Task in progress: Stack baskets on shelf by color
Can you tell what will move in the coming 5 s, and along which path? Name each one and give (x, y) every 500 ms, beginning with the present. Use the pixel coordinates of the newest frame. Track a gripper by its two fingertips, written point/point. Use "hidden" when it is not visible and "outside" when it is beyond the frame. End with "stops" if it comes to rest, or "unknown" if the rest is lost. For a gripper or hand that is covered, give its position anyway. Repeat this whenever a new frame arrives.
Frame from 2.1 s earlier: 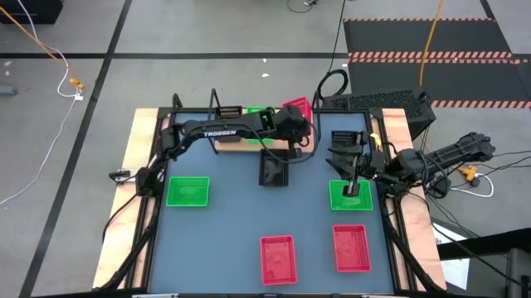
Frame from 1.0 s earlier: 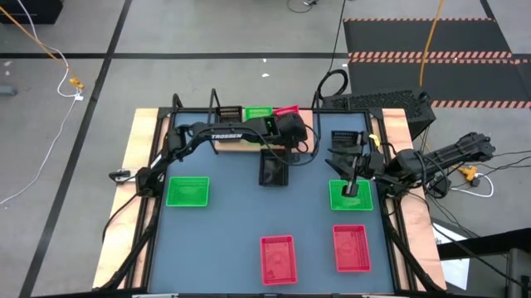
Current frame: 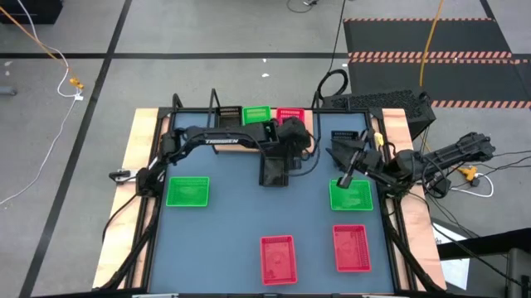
black plastic basket: (274, 167) (274, 167) (274, 167) (274, 169) (275, 171) (276, 177) (274, 182) (245, 133) (234, 120) (229, 116) (228, 120)
robot's left gripper: (304, 141)/(305, 147) (281, 169)/(281, 176) (253, 186)/(253, 193) (273, 180)/(273, 188) (271, 183)/(271, 190) (271, 197)/(271, 198) (264, 197)/(264, 198) (242, 153)/(242, 154) (229, 133)/(229, 133) (225, 134)/(225, 135) (225, 134)/(225, 137)

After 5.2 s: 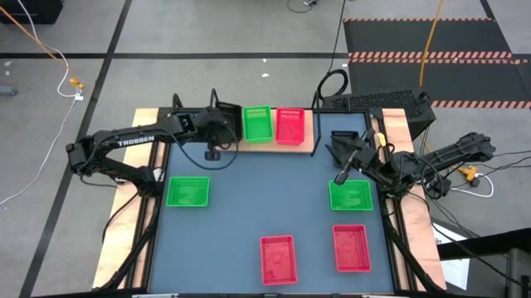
green plastic basket: (187, 191) (187, 191) (187, 191) (187, 191) (187, 191) (187, 191) (186, 191) (187, 188) (191, 184) (202, 173) (231, 150)
robot's left gripper: (226, 133)/(226, 137) (224, 137)/(224, 140) (226, 137)/(226, 137) (251, 150)/(251, 154) (241, 183)/(243, 188) (208, 181)/(212, 184) (203, 186)/(207, 189) (210, 189)/(213, 191) (210, 187)/(213, 191) (214, 192)/(215, 192) (248, 200)/(247, 200)
robot's right gripper: (326, 145)/(331, 138) (326, 145)/(331, 138) (326, 145)/(331, 138) (327, 144)/(332, 137) (332, 138)/(338, 131) (332, 129)/(338, 121) stops

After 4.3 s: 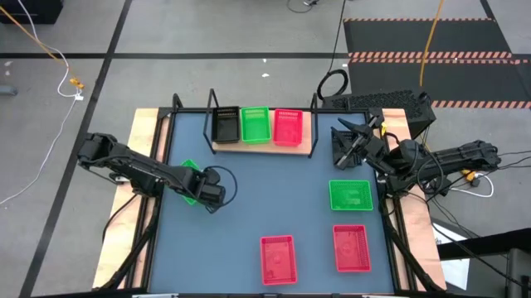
green plastic basket: (191, 182) (220, 160) (249, 137) (255, 114) (257, 121) (256, 120) (256, 120) (259, 118) (257, 118) (255, 119) (255, 123)
robot's left gripper: (208, 191)/(208, 191) (233, 197)/(233, 198) (257, 162)/(257, 163) (261, 127)/(261, 128) (262, 134)/(262, 136) (262, 130)/(262, 135) (263, 136)/(264, 142) (263, 136)/(263, 137) (260, 137)/(260, 138) (258, 132)/(259, 136) (262, 130)/(263, 138)

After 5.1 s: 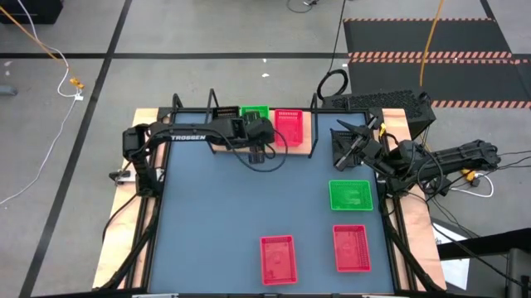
robot's left gripper: (263, 132)/(264, 140) (266, 145)/(268, 153) (278, 187)/(278, 194) (279, 188)/(280, 193) (289, 201)/(288, 206) (290, 207)/(289, 212) (287, 226)/(286, 235) (284, 263)/(281, 280) (281, 272)/(279, 284) (275, 283)/(272, 293) (261, 283)/(257, 292)
robot's right gripper: (331, 128)/(337, 121) (330, 130)/(335, 122) (328, 130)/(334, 122) (319, 140)/(324, 132) (312, 137)/(317, 129) (310, 140)/(314, 132) (311, 167)/(312, 159) (307, 195)/(307, 186) (293, 203)/(293, 194) (291, 204)/(291, 195) (293, 210)/(293, 201)

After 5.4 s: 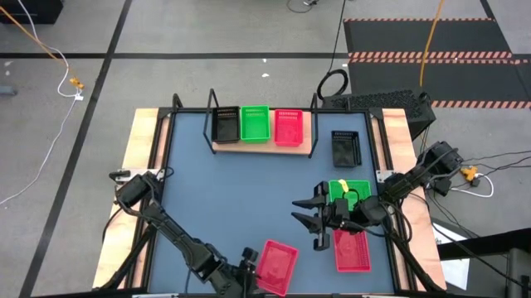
red plastic basket: (275, 267) (280, 248) (280, 248) (278, 235) (276, 186) (278, 139) (284, 118) (287, 117) (286, 122) (285, 124) (286, 127)
robot's left gripper: (263, 279)/(259, 288) (265, 257)/(263, 266) (270, 263)/(267, 271) (270, 259)/(270, 259) (271, 221)/(271, 221) (283, 152)/(283, 152) (284, 137)/(284, 137) (289, 135)/(289, 135) (287, 138)/(287, 140) (287, 138)/(287, 140) (287, 133)/(287, 142)
robot's right gripper: (292, 211)/(292, 202) (291, 212)/(292, 203) (292, 210)/(292, 201) (292, 210)/(292, 201) (296, 201)/(298, 191) (290, 185)/(293, 177) (283, 178)/(287, 170) (281, 179)/(285, 171) (280, 181)/(284, 173) (280, 181)/(284, 173) (282, 169)/(287, 162)

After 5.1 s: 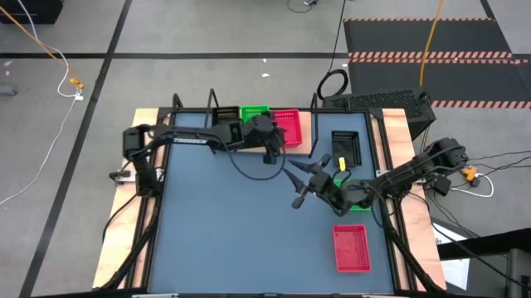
robot's left gripper: (287, 131)/(287, 141) (289, 137)/(289, 147) (296, 141)/(296, 149) (309, 152)/(309, 161) (308, 139)/(309, 147) (314, 157)/(315, 165) (315, 178)/(316, 186) (317, 187)/(317, 195) (339, 200)/(338, 209) (333, 207)/(331, 214) (336, 200)/(333, 207)
robot's right gripper: (283, 167)/(288, 160) (295, 161)/(301, 154) (295, 163)/(300, 156) (299, 151)/(305, 145) (302, 145)/(308, 139) (308, 161)/(311, 152) (327, 182)/(327, 171) (324, 168)/(327, 158) (327, 147)/(332, 139) stops

